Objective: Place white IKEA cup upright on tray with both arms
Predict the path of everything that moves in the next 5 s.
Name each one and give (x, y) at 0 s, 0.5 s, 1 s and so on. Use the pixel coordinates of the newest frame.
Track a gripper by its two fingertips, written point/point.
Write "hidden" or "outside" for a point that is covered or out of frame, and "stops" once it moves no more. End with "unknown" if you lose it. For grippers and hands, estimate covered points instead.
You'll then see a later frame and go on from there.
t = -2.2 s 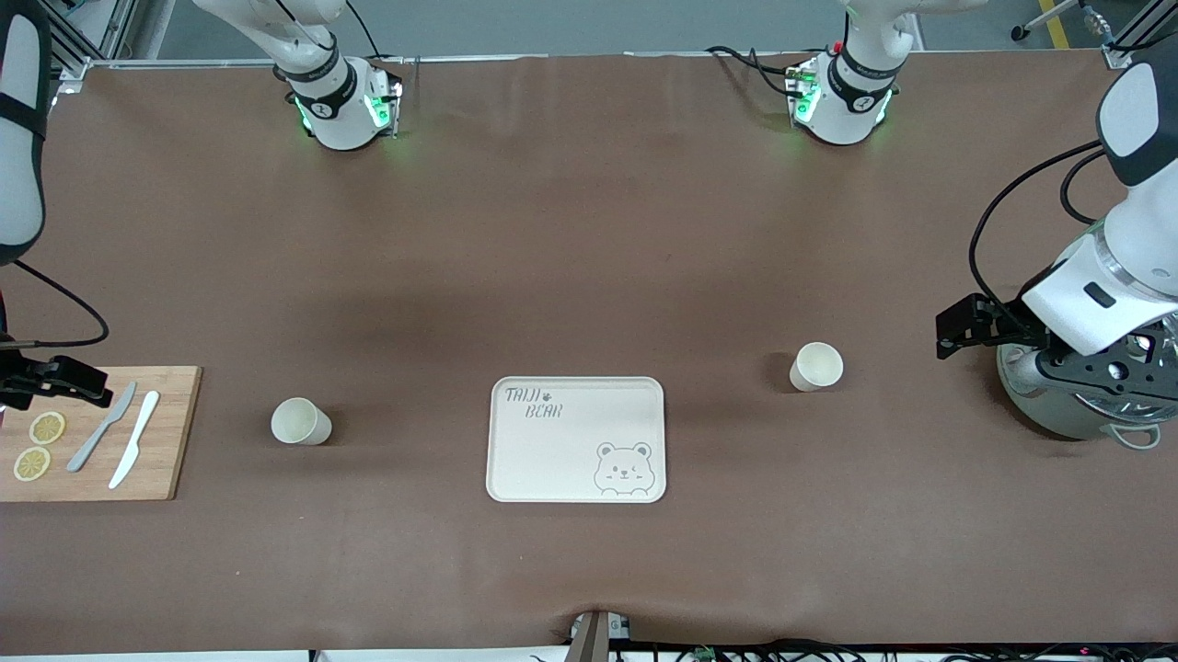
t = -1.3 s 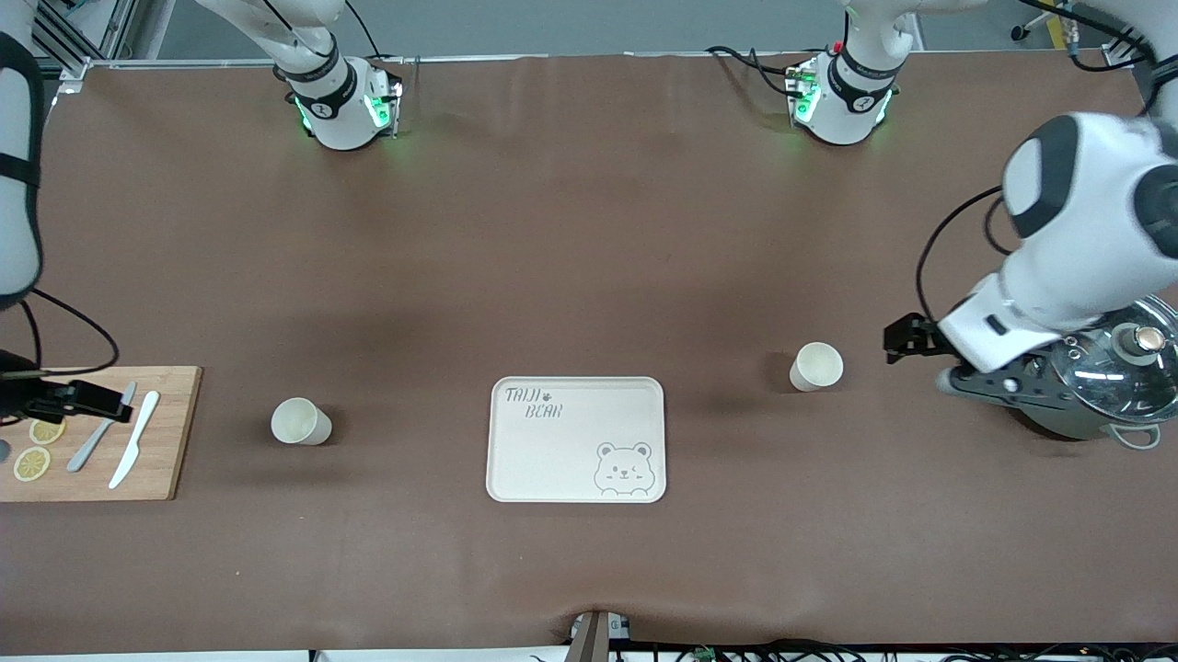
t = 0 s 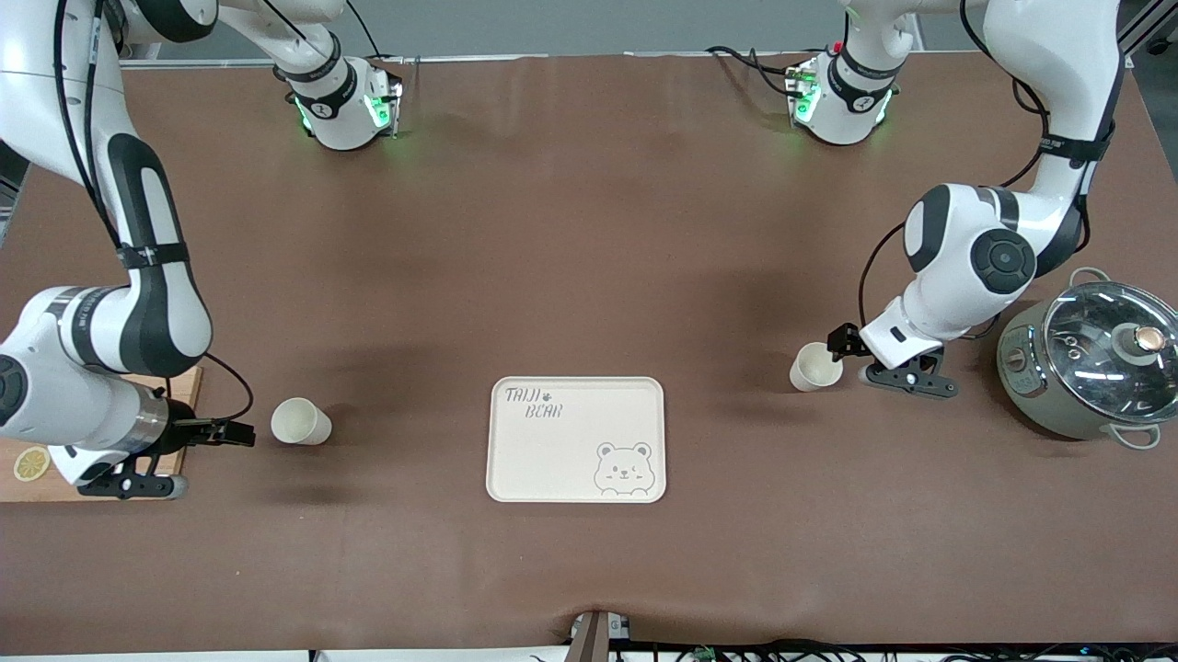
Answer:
white cup: (300, 421) (300, 421) (300, 421) (300, 421) (300, 421) (300, 421) (301, 422) (312, 428) (351, 434) (390, 439) (452, 439)
white cup: (815, 366) (815, 366) (815, 366) (815, 366) (813, 370) (800, 377) (743, 383) (679, 380) (655, 393) (631, 406) (630, 410)
robot's left gripper: (835, 358)/(888, 368) (824, 367)/(875, 378) (818, 372)/(867, 383) (817, 373)/(866, 385) (813, 377)/(830, 381) (822, 389)/(824, 389) (758, 388)/(760, 388) (682, 378)/(684, 378) (651, 390)/(653, 390) (645, 407)/(647, 407) (647, 415)/(649, 414)
robot's right gripper: (197, 439)/(250, 440) (213, 435)/(265, 434) (225, 431)/(276, 430) (244, 430)/(293, 427) (247, 431)/(296, 428) (251, 432)/(300, 429) (265, 432)/(296, 431) (293, 433)/(295, 433) (294, 436)/(296, 436) (374, 435)/(376, 436) (462, 429)/(464, 430)

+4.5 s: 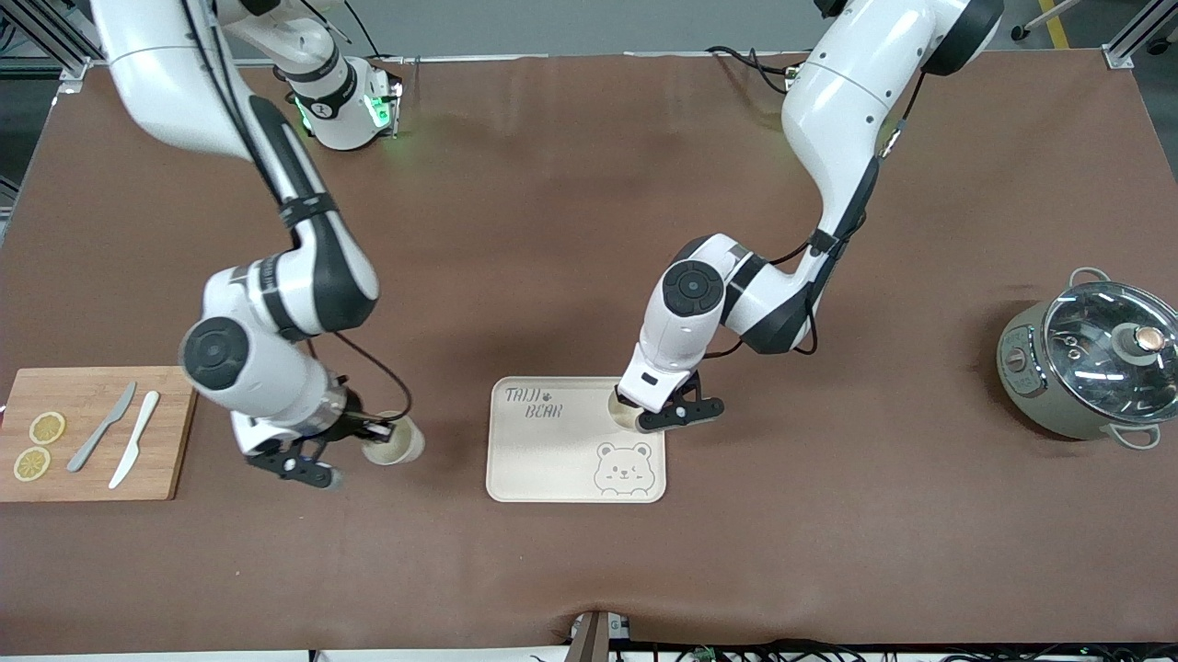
white cup: (392, 440) (454, 438) (509, 437) (525, 436) stops
robot's left gripper: (644, 407)/(646, 407) (647, 415)/(649, 415) (645, 416)/(646, 416) (634, 420)/(657, 415) (627, 423)/(677, 411) (707, 429)/(764, 418) (866, 448)/(930, 449) (948, 408)/(1019, 410) (984, 329)/(1062, 332) (984, 271)/(1064, 278) (985, 260)/(1066, 266)
robot's right gripper: (378, 435)/(380, 435) (464, 429)/(466, 430) (499, 435)/(501, 435) (512, 433)/(514, 434) (507, 433)/(522, 438) (484, 428)/(531, 443) (351, 324)/(413, 342) (70, 247)/(140, 256) (113, 289)/(176, 295) (88, 290)/(155, 295) (91, 301)/(159, 305)

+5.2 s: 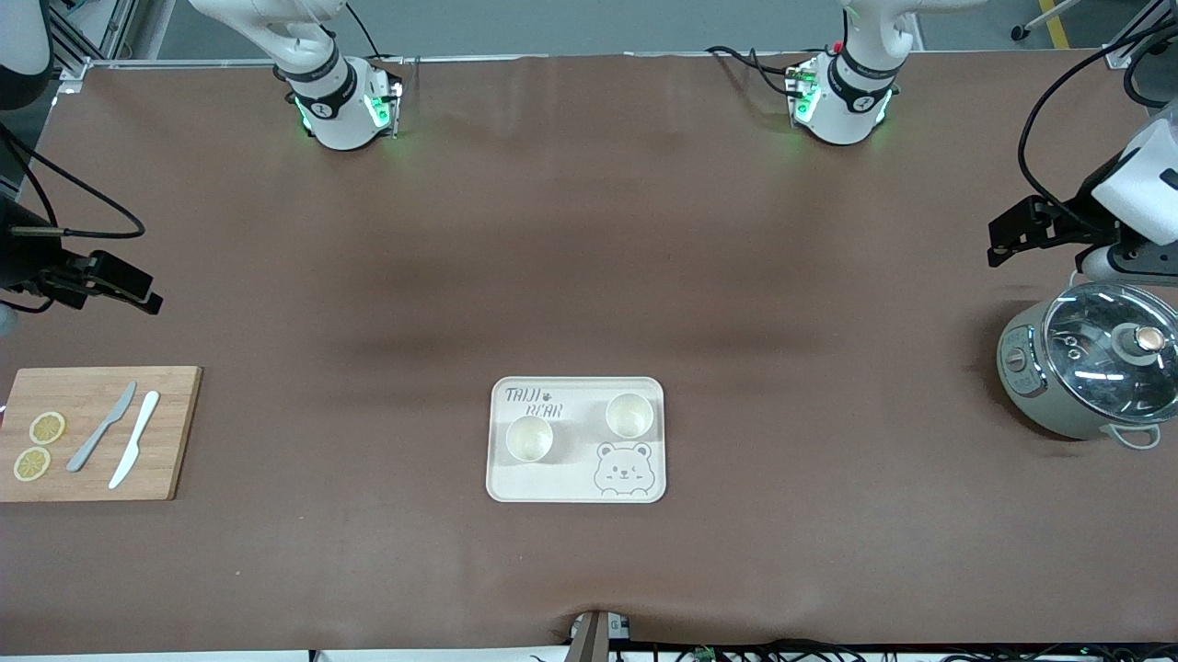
robot's right gripper: (89, 303)/(157, 307) (86, 308)/(155, 313) (104, 322)/(172, 326) (117, 330)/(183, 334) (125, 334)/(190, 338) (138, 338)/(202, 341) stops

